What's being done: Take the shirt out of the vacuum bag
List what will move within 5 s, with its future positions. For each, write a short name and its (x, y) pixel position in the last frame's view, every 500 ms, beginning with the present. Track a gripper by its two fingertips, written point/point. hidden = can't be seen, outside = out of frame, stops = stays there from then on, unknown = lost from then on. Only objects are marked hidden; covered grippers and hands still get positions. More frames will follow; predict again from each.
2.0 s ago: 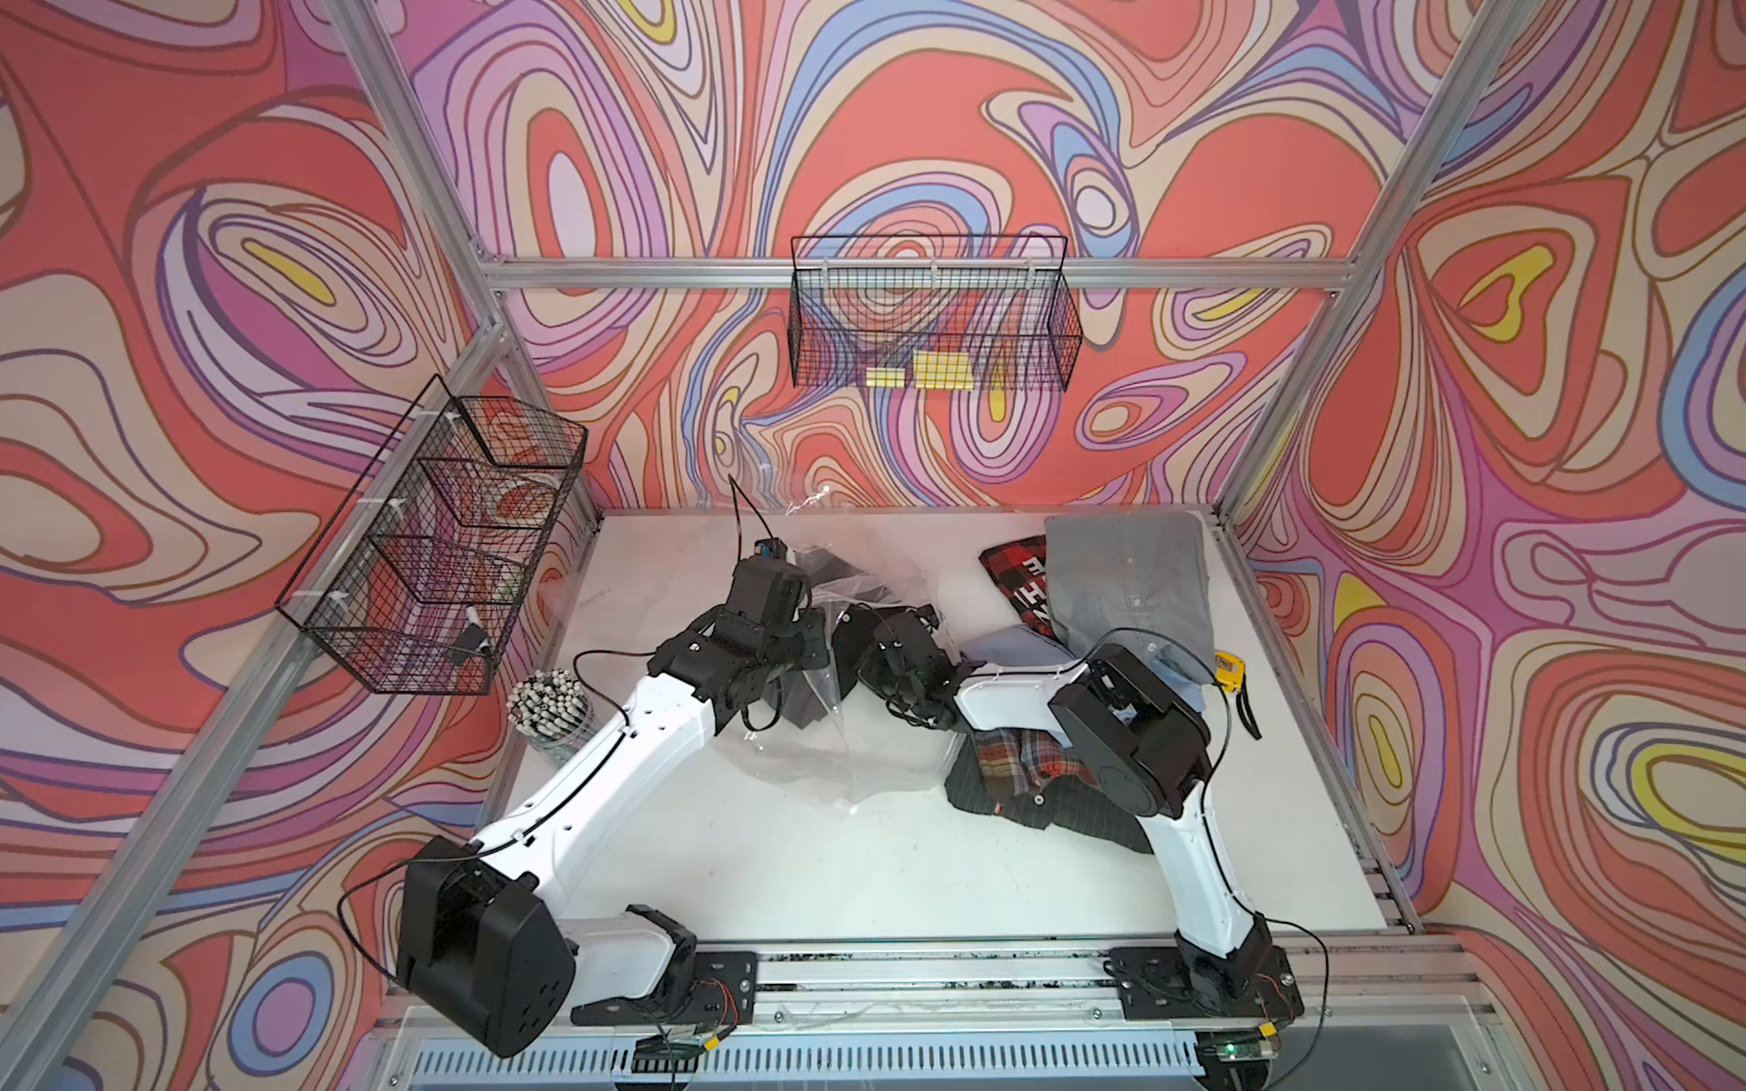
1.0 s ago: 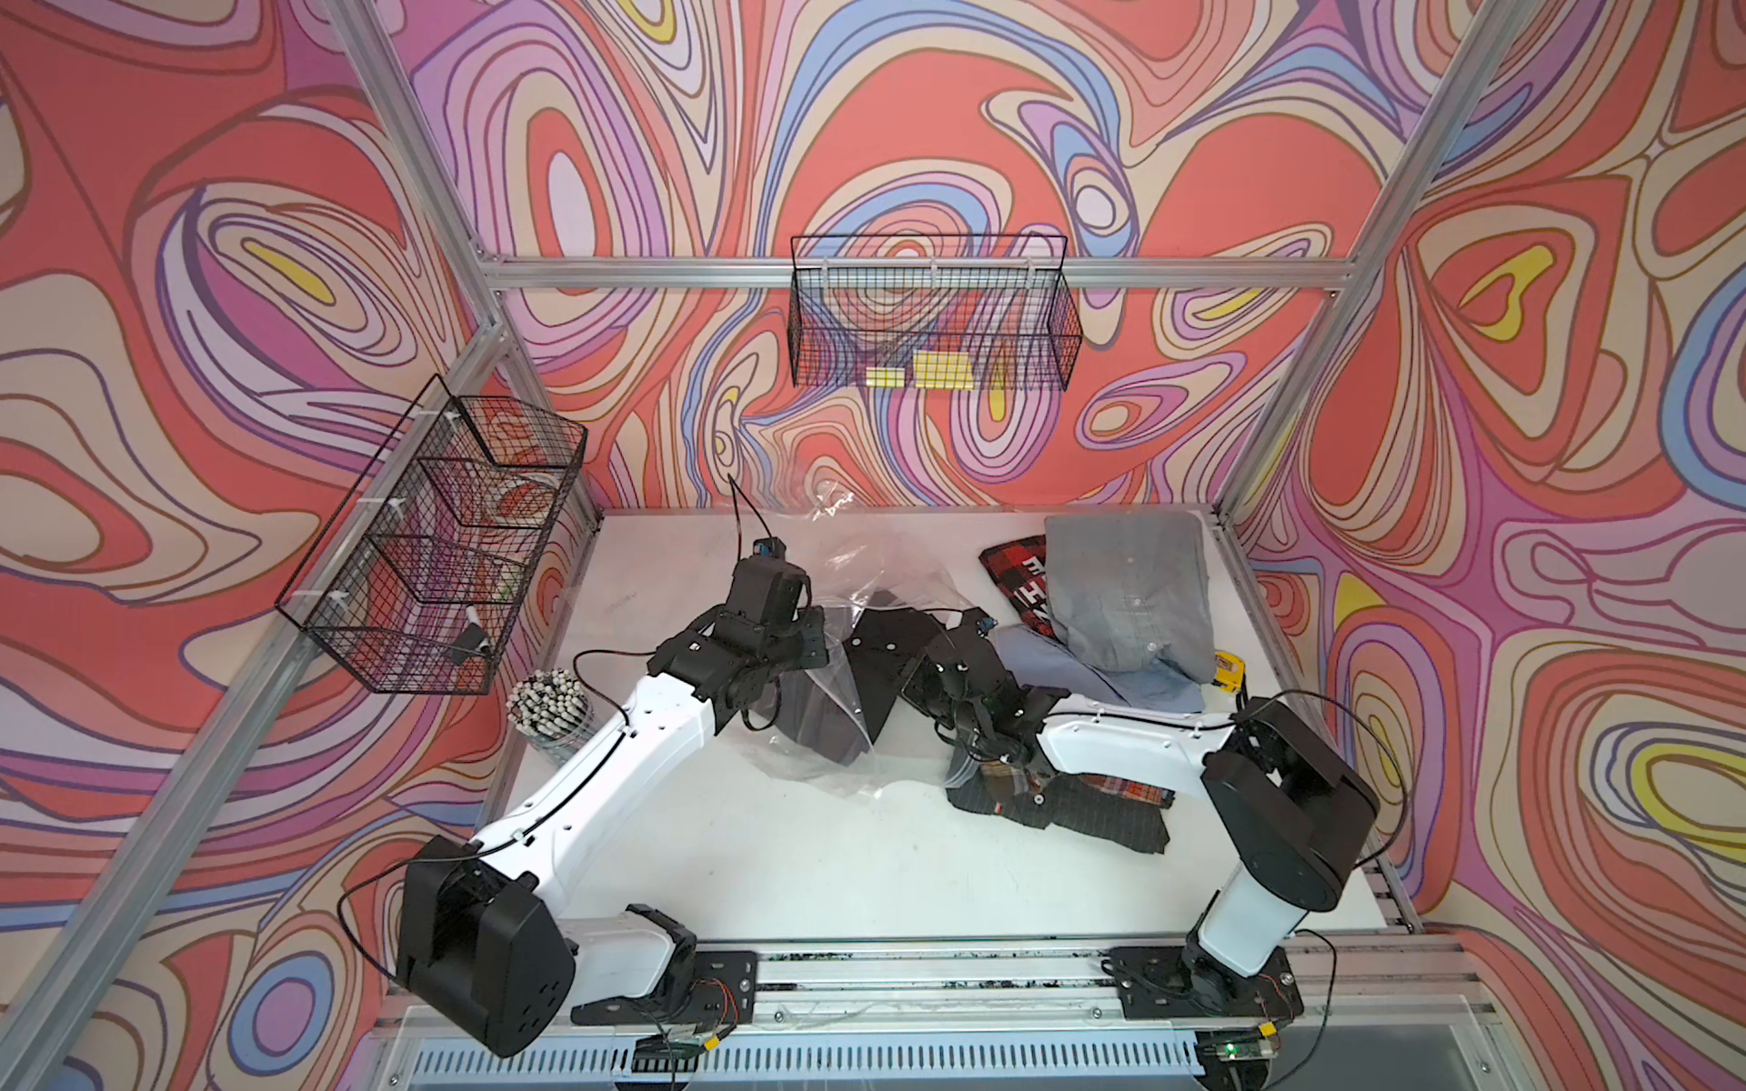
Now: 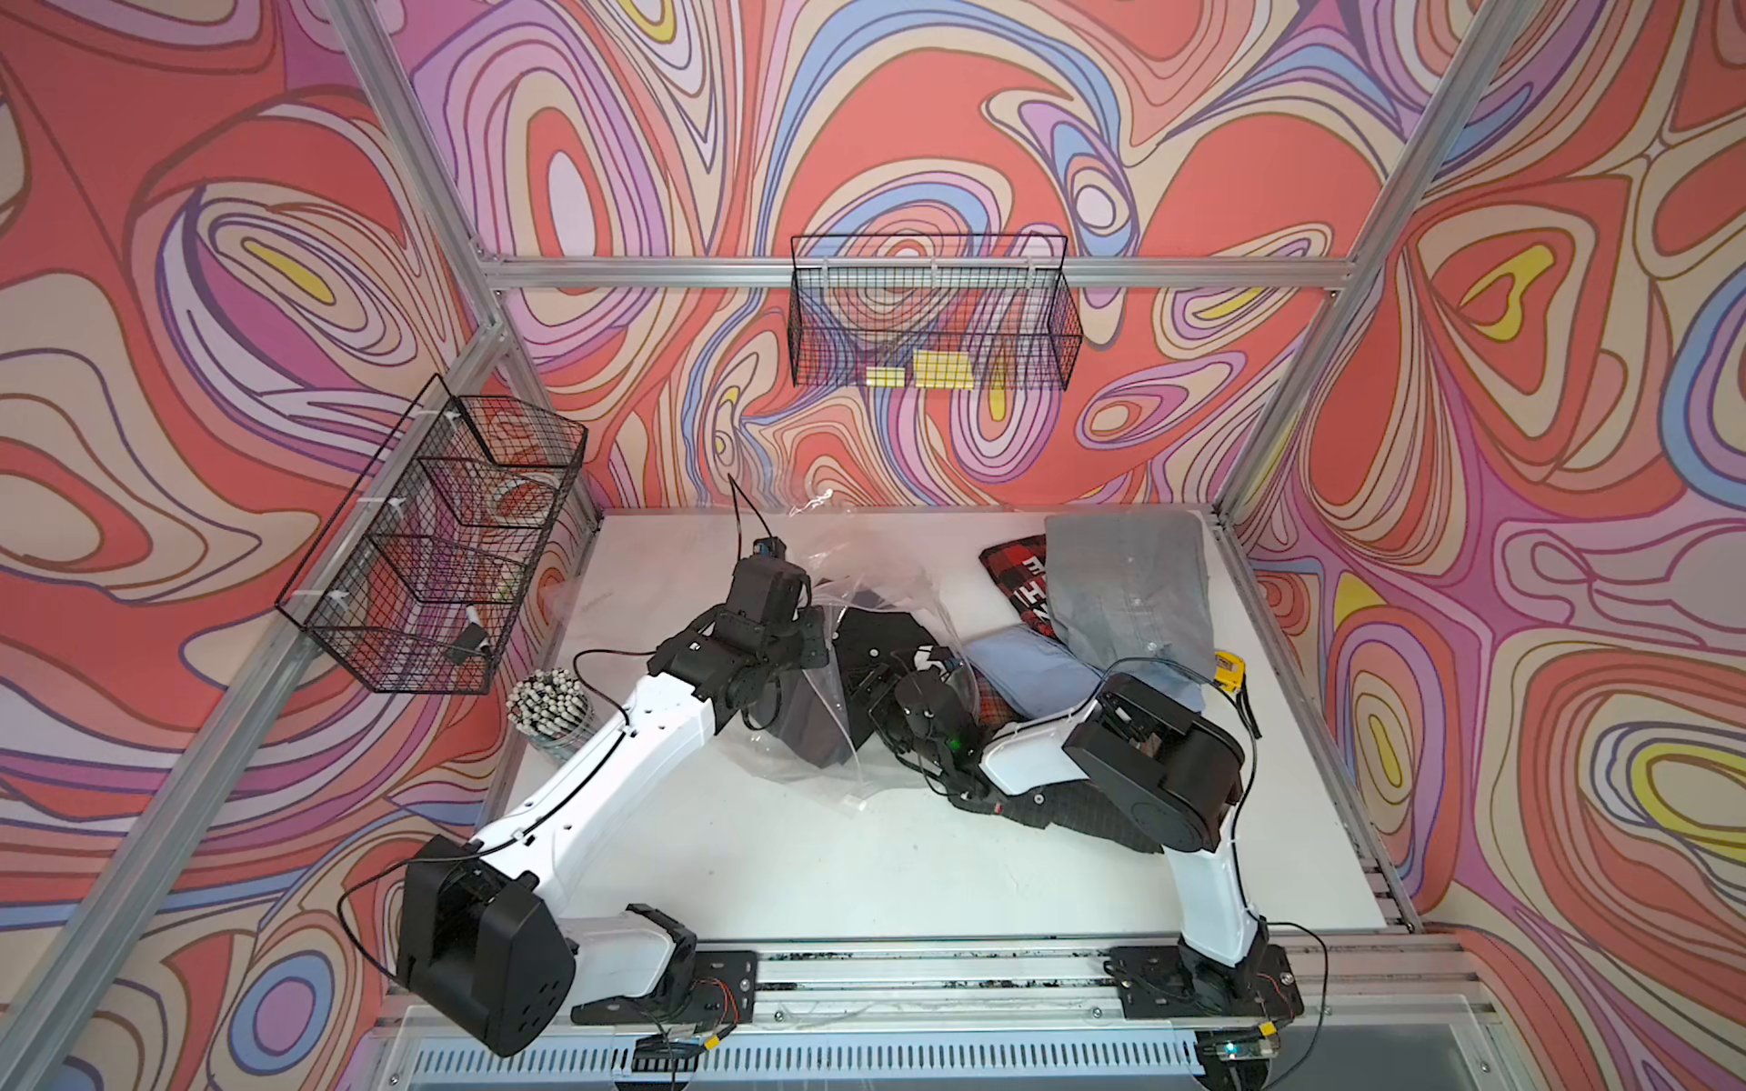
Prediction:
black shirt: (854, 682) (857, 679) (859, 674) (870, 674) (919, 657) (960, 611) (1072, 536) (1102, 536) (1091, 579) (1083, 614) (1084, 616)
robot's left gripper: (808, 628)/(808, 628) (809, 628)/(810, 628) (809, 628)/(809, 628) (808, 628)/(808, 628) (807, 628)/(807, 628) (804, 633)/(804, 633) (804, 632)/(804, 632) (803, 632)/(803, 632) (804, 632)/(804, 632) (778, 634)/(826, 629) (735, 630)/(805, 616)
robot's right gripper: (845, 675)/(869, 707) (847, 687)/(854, 696) (856, 648)/(857, 649) (868, 641)/(869, 643) (915, 623)/(917, 624) (983, 563)/(985, 565) (1141, 482)/(1143, 484) (1142, 480)/(1144, 481) (1104, 634)/(1107, 637) (1074, 626)/(1103, 654) (1091, 554)/(1140, 588)

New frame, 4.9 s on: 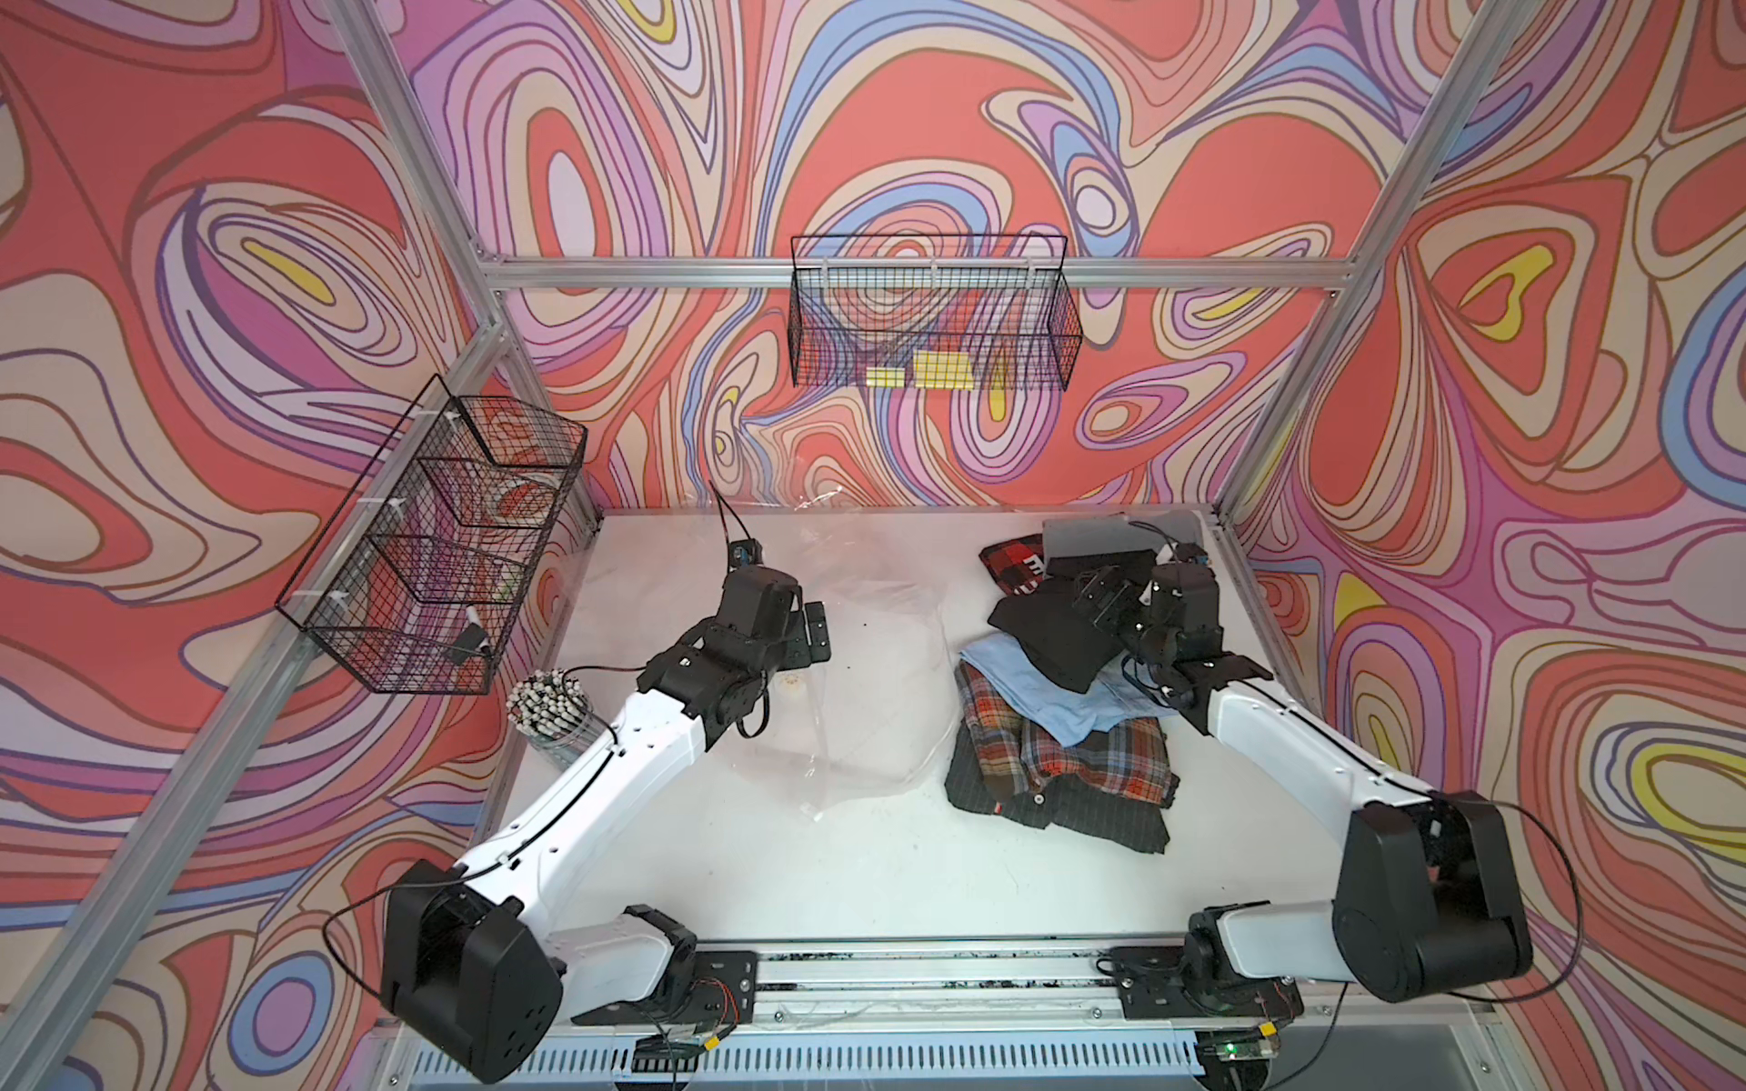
robot's left gripper: (745, 627)/(815, 617) (734, 617)/(803, 600) (684, 618)/(756, 593) (664, 644)/(737, 636) (667, 664)/(733, 656) (666, 651)/(733, 647) (674, 665)/(737, 663) stops
robot's right gripper: (1079, 578)/(1126, 613) (1101, 591)/(1155, 624) (1119, 580)/(1179, 608) (1137, 561)/(1205, 589) (1112, 614)/(1183, 620) (1094, 626)/(1160, 625) stops

